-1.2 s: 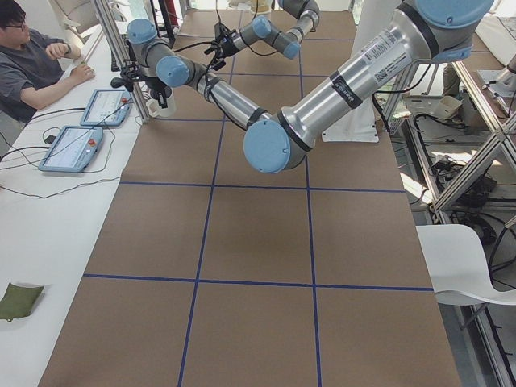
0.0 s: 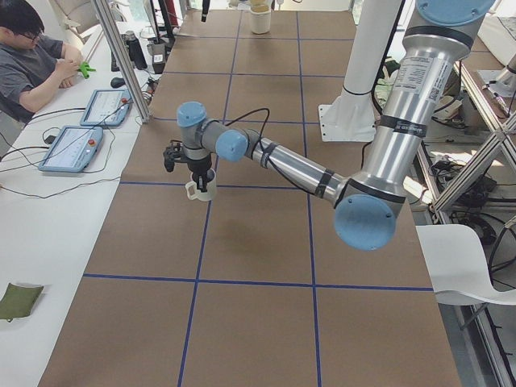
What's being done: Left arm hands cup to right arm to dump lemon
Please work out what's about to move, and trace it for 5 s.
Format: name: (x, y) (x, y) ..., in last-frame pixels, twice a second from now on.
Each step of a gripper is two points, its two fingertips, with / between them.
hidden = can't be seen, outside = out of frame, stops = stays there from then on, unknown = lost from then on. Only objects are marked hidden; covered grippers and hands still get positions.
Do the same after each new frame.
white cup with handle: (202, 188) (231, 207) (238, 210) (243, 212) (248, 213) (249, 214) (249, 214) (249, 214) hidden hidden hidden
robot's left gripper: (209, 195)/(209, 194) (237, 212)/(236, 211) (249, 217)/(248, 216) (251, 222)/(250, 214) (243, 226)/(243, 205) (214, 218)/(219, 197) (194, 244)/(205, 221) (194, 279)/(206, 252) (201, 301)/(212, 272) (204, 280)/(213, 252) (211, 272)/(219, 244)
robot's right gripper: (206, 19)/(207, 13) (219, 12)/(220, 6) (223, 12)/(223, 5) (224, 12)/(224, 6) (225, 12)/(224, 6) (231, 4)/outside (251, 2)/outside (257, 6)/outside stops

